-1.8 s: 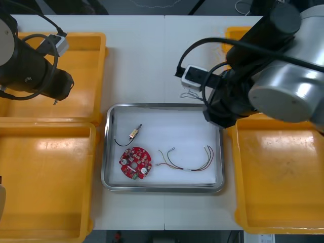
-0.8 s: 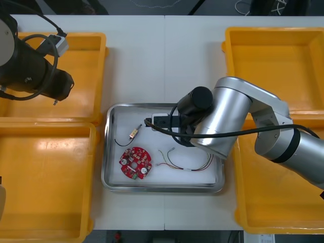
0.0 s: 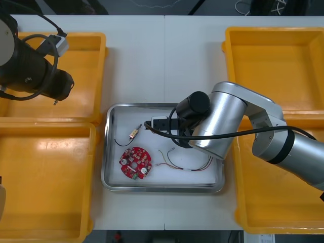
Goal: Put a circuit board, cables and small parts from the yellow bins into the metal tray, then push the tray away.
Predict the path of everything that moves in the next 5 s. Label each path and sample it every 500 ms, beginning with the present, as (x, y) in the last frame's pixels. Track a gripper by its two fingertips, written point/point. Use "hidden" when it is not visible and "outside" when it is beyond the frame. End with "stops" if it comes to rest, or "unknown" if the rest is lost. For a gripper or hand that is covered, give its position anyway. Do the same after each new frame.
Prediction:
small solenoid with black wire: (60, 93) (61, 93) (62, 92) (75, 96) (98, 110) (123, 123) (139, 127) (144, 130) (142, 127) stops
left gripper: (57, 92)/(64, 95) (58, 92)/(64, 95) (59, 92)/(66, 95) (72, 96)/(79, 99) (95, 109)/(101, 112) (119, 122)/(126, 125) (136, 127)/(142, 130) (140, 129)/(147, 132) (133, 125)/(145, 131) (110, 105)/(122, 111) (66, 101)/(74, 109)
right gripper: (181, 134)/(182, 124) (188, 135)/(189, 124) (209, 131)/(211, 118) (233, 106)/(237, 94) (280, 99)/(281, 90) (323, 109)/(322, 103) outside (318, 140)/(318, 132) (316, 141)/(316, 133) (314, 142)/(314, 133) (294, 154)/(291, 146)

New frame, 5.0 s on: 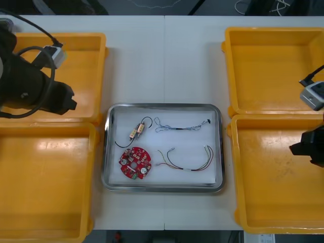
thin blue and white cable: (182, 126) (182, 126) (182, 126) (182, 126) (182, 126) (182, 126) (182, 126) (183, 125) (185, 124) (185, 115) (184, 101)
small solenoid with black wire: (142, 127) (142, 127) (142, 127) (142, 127) (142, 127) (142, 127) (142, 127) (143, 126) (145, 122) (146, 114) (145, 101)
small solenoid with black wire: (132, 135) (132, 135) (132, 135) (132, 135) (132, 135) (132, 135) (132, 135) (132, 134) (134, 130) (135, 121) (135, 109)
metal tray: (163, 148) (163, 148) (163, 148) (163, 148) (163, 148) (163, 148) (163, 148) (163, 147) (165, 144) (166, 134) (167, 120)
round red circuit board: (136, 163) (136, 163) (136, 163) (136, 163) (136, 163) (136, 163) (136, 163) (136, 162) (137, 158) (138, 148) (139, 134)
red, black and yellow cable: (185, 161) (185, 161) (185, 161) (185, 161) (185, 161) (185, 161) (185, 161) (186, 161) (186, 159) (187, 149) (187, 133)
left gripper: (66, 101)/(74, 109) (28, 114)/(33, 124) (8, 128)/(13, 138) (6, 138)/(11, 149) stops
right gripper: (294, 154)/(291, 146) (249, 166)/(246, 156) (208, 177)/(210, 165) (184, 192)/(185, 180) (173, 194)/(174, 182) (165, 194)/(166, 183) (163, 193)/(164, 184) (163, 191)/(163, 184) (163, 189)/(163, 185) (164, 178)/(164, 175) (165, 162)/(165, 159)

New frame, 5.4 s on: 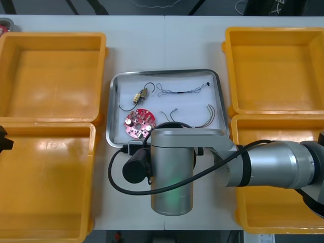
thin blue and white cable: (183, 90) (187, 76) (186, 65) (186, 53) (186, 46) (185, 40) stops
small solenoid with black wire: (145, 92) (150, 77) (149, 66) (151, 54) (151, 47) (150, 41) (149, 40) (149, 41) hidden hidden (149, 41)
small solenoid with black wire: (134, 100) (140, 85) (139, 73) (141, 61) (141, 54) (140, 47) stops
metal tray: (167, 109) (171, 93) (170, 80) (171, 67) (170, 60) (169, 53) stops
round red circuit board: (140, 124) (145, 107) (144, 95) (146, 82) (145, 74) (144, 66) (144, 68) hidden (144, 68) stops
red, black and yellow cable: (187, 120) (192, 105) (190, 92) (191, 78) (189, 72) (188, 65) (187, 66) (187, 66) hidden hidden (187, 66)
right gripper: (167, 149)/(167, 146) (167, 130)/(167, 127) (164, 115)/(164, 112) (166, 101)/(166, 98) (167, 93)/(167, 90) (168, 85)/(169, 82) (167, 88)/(169, 79) (161, 83)/(164, 72) (168, 94)/(172, 83) (177, 106)/(183, 96) (199, 110)/(202, 99)

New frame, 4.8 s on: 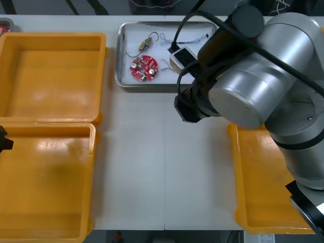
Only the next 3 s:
right gripper: (183, 113)/(189, 103) (222, 105)/(222, 94) (263, 116)/(263, 106) (305, 126)/(304, 118) (312, 135)/(311, 127) (313, 139)/(311, 131) (313, 139)/(311, 131)

